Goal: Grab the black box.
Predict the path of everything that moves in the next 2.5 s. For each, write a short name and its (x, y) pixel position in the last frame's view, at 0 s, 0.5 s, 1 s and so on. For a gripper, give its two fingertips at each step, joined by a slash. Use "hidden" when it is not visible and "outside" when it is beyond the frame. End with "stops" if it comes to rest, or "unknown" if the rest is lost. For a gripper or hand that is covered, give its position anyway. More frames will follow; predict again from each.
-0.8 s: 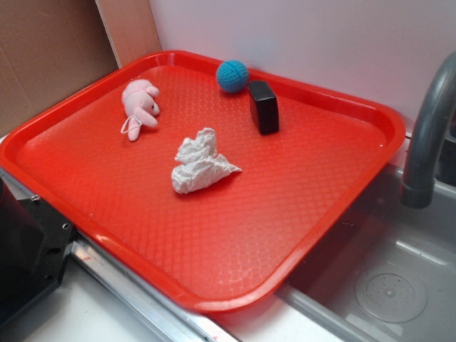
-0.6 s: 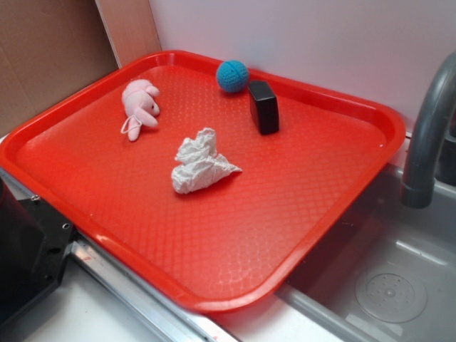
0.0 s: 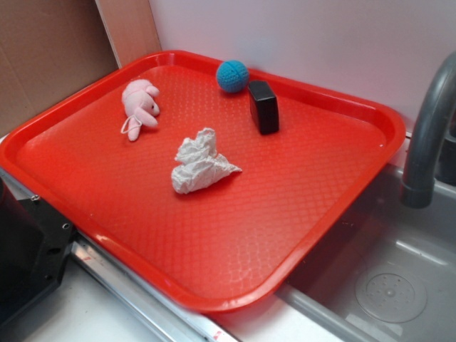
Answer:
black box: (264, 107) (264, 107) (264, 107) (264, 107) (264, 107) (249, 103)
robot's right gripper: outside (104, 3)/outside (104, 3)/outside (192, 35)/(252, 23) (246, 87)/(300, 80) (241, 132)/(281, 129)

